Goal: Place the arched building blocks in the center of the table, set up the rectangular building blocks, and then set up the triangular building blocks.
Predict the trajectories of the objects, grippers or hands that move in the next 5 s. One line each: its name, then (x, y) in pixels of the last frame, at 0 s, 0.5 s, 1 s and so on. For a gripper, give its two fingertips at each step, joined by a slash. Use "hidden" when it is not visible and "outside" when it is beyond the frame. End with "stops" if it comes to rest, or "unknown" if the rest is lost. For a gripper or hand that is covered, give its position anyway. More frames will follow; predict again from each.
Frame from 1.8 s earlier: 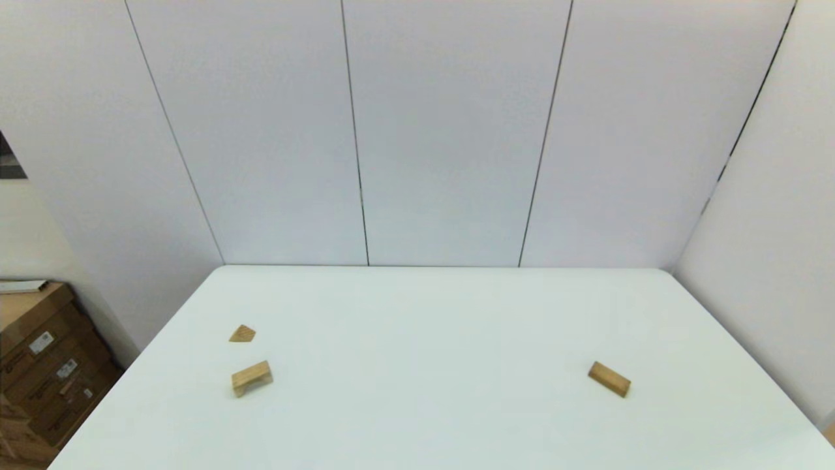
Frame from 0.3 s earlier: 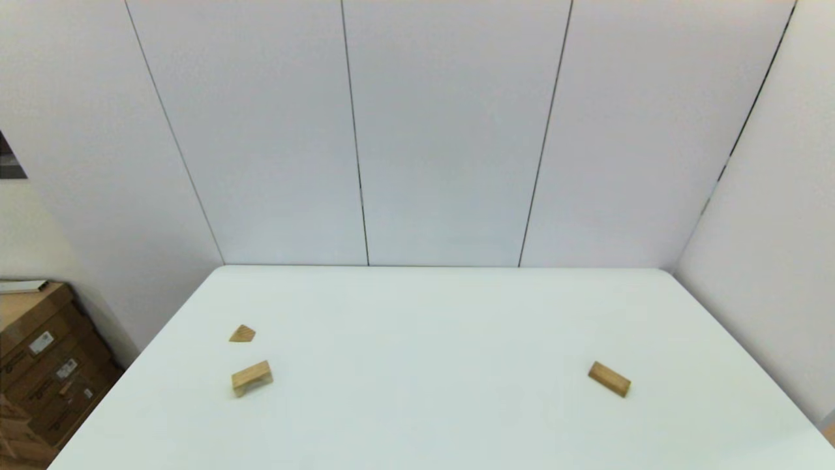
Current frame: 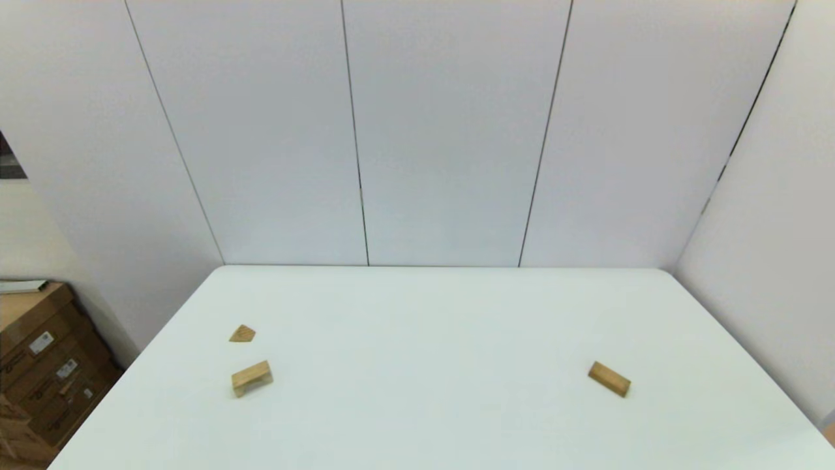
robot's left gripper: outside outside (92, 380)/(168, 402) (175, 398)/(216, 445) (197, 369)/(228, 413) (230, 363)/(255, 406) (238, 364)/(262, 405) (242, 363)/(266, 401) (239, 366)/(263, 402) (244, 369)/(260, 392) (249, 379)/(255, 388)

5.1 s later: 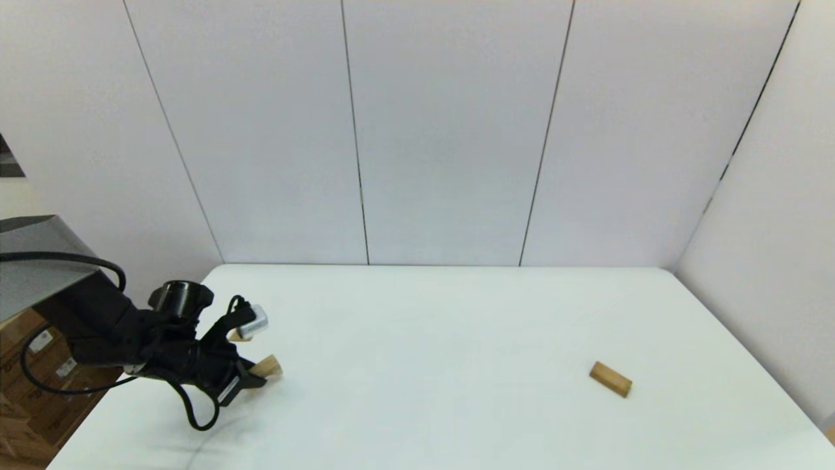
wooden arch block: (262, 373) (355, 349) (416, 373) (459, 394) (469, 401) (473, 404) (477, 410) (474, 416) (471, 422) stops
robot's left gripper: (257, 374)/(263, 383) (346, 341)/(351, 352) (419, 370)/(424, 384) (460, 386)/(464, 401) (463, 393)/(466, 407) (464, 393)/(468, 408) (476, 399)/(480, 414) (471, 407)/(474, 423) (466, 411)/(469, 427) (465, 405)/(470, 434) (468, 373)/(479, 422)

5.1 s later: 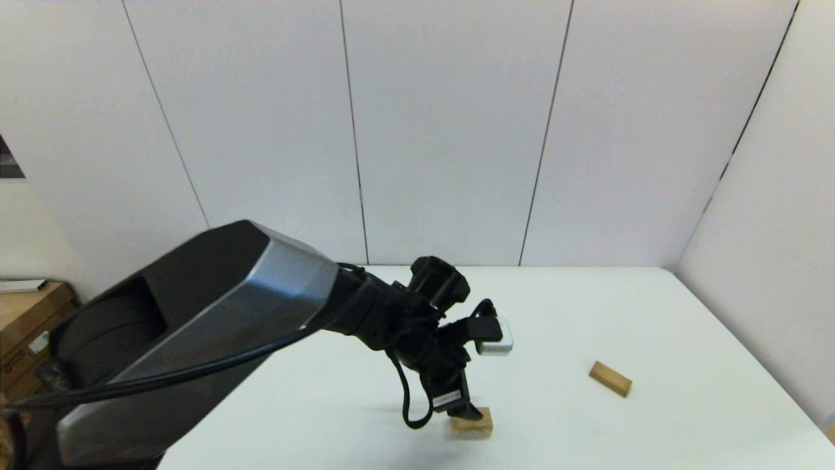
robot's left gripper: (467, 364)/(478, 414) (406, 249)/(434, 310) (111, 185)/(182, 250) outside outside outside outside stops
robot's right gripper: outside outside outside outside outside outside outside outside outside (751, 383)/(833, 366) (626, 338)/(678, 320)

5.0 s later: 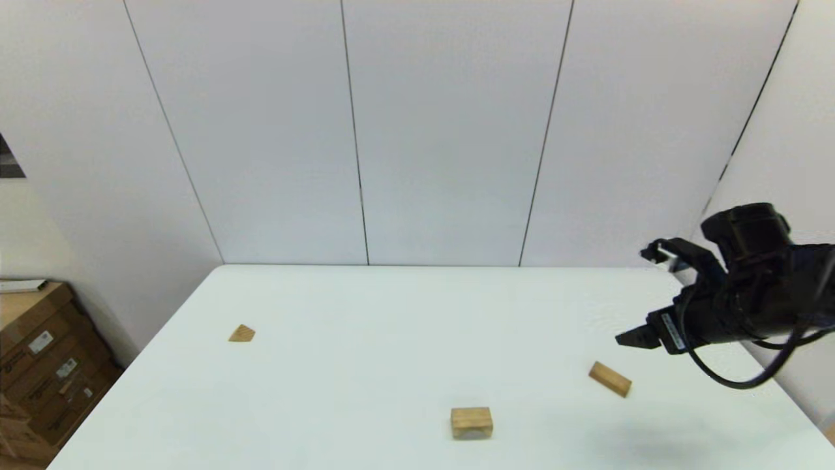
rectangular wooden block: (609, 379) (609, 379) (609, 379) (609, 379) (609, 379) (609, 379) (609, 379) (600, 376) (579, 368) (526, 394) (471, 413)
robot's right gripper: (626, 338)/(678, 320) (603, 349)/(643, 327) (600, 366)/(637, 343) (609, 399)/(642, 370) (600, 397)/(632, 367) (594, 394)/(626, 366) (598, 389)/(621, 369) (608, 383)/(615, 376) (596, 368)/(603, 360) (518, 408)/(521, 392) (470, 420)/(472, 404)

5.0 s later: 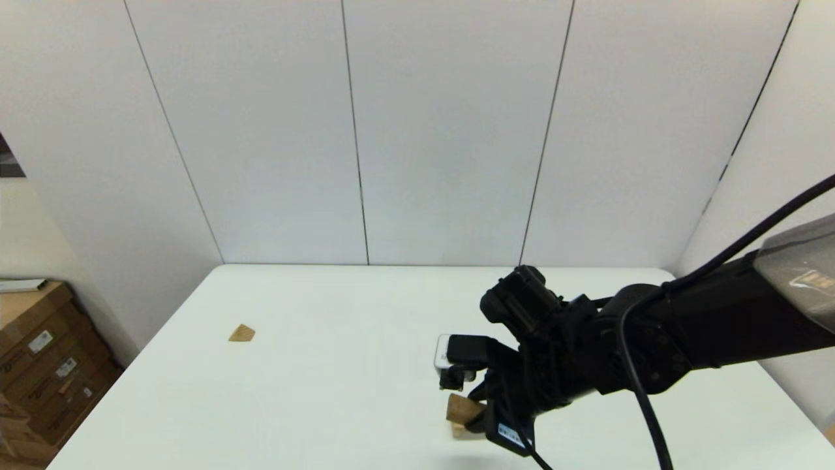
robot's right gripper: (470, 420)/(472, 404) (475, 416)/(476, 401) (476, 416)/(477, 402) (477, 417)/(477, 403) (476, 413)/(476, 399) (476, 416)/(475, 402) (474, 419)/(474, 405) (473, 421)/(473, 406) (473, 420)/(472, 406) (473, 430)/(472, 396) (477, 419)/(477, 367)

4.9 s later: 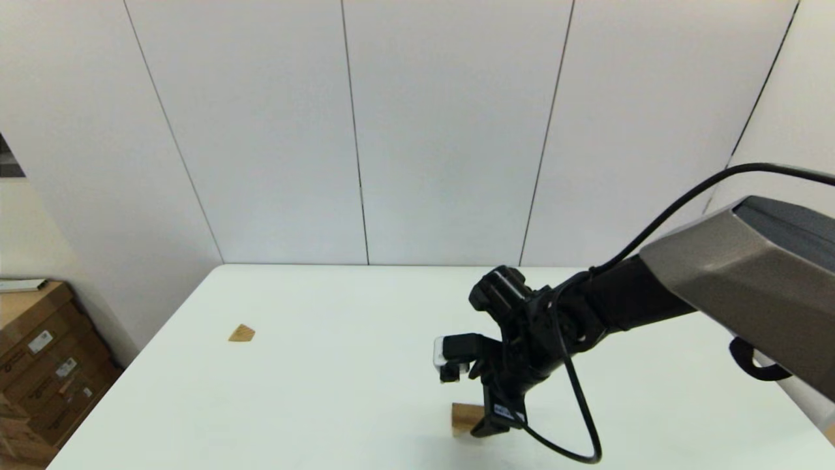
robot's left gripper: outside outside outside outside outside outside outside outside outside outside/(60, 392) (125, 303)/(197, 289)
robot's right gripper: (476, 425)/(475, 374) (524, 347)/(533, 284) (742, 327)/(802, 244) outside outside outside outside stops

